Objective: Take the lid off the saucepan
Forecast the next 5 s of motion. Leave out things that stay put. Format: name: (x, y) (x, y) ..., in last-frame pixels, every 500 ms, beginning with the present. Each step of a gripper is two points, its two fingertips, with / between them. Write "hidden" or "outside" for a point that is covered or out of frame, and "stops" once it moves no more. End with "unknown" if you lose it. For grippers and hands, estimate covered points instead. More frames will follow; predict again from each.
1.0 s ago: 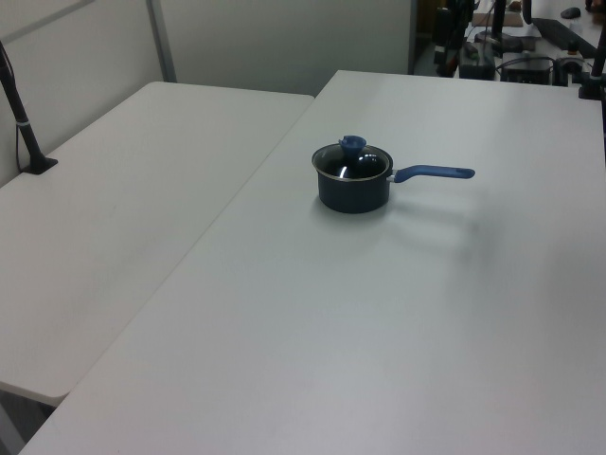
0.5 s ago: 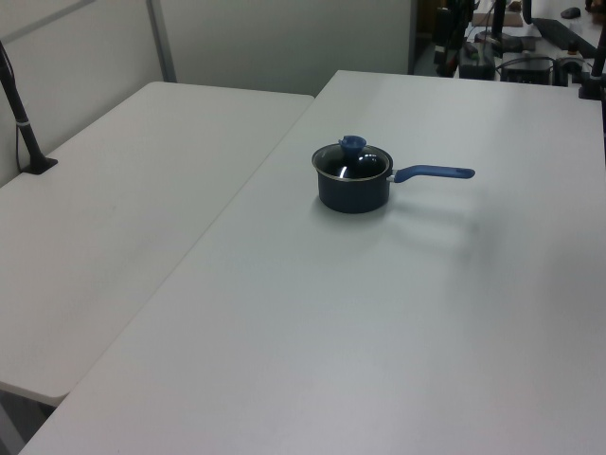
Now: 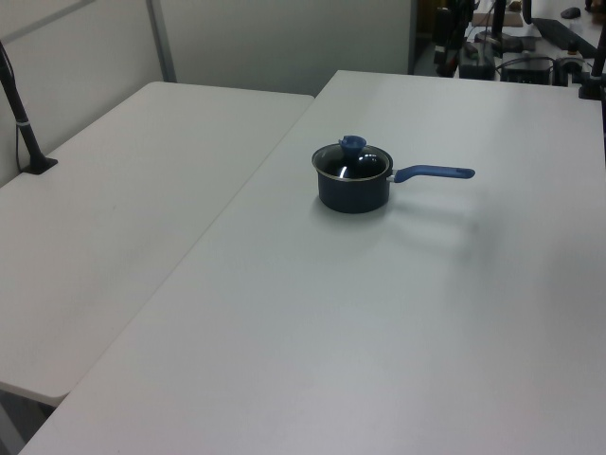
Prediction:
glass lid with blue knob: (351, 160) (351, 160) (351, 160) (351, 160) (351, 160) (351, 160) (345, 158) (334, 156) (327, 156) stops
gripper: (456, 48)/(440, 63) (456, 48)/(440, 63) (455, 48)/(440, 63) (433, 51)/(422, 67) (381, 103)/(360, 118) (369, 134)/(344, 151) (362, 147)/(346, 158) (355, 142)/(343, 149) (355, 143)/(342, 150) (364, 135)/(336, 151) (345, 119)/(318, 134)

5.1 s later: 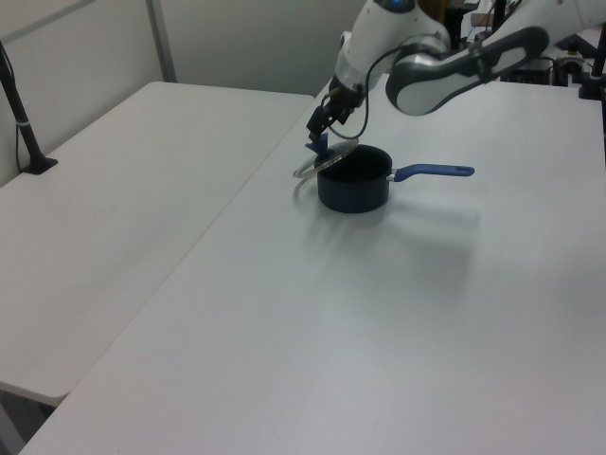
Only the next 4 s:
glass lid with blue knob: (325, 156) (325, 156) (323, 158) (318, 129) (391, 82) (475, 91) (476, 134) (463, 158) (462, 162)
gripper: (339, 122)/(313, 138) (326, 134)/(302, 152) (321, 140)/(305, 153) (318, 112)/(301, 124) (379, 64)/(364, 76) (478, 68)/(472, 81) (477, 121)/(473, 136) (467, 138)/(462, 153) (466, 83)/(453, 97)

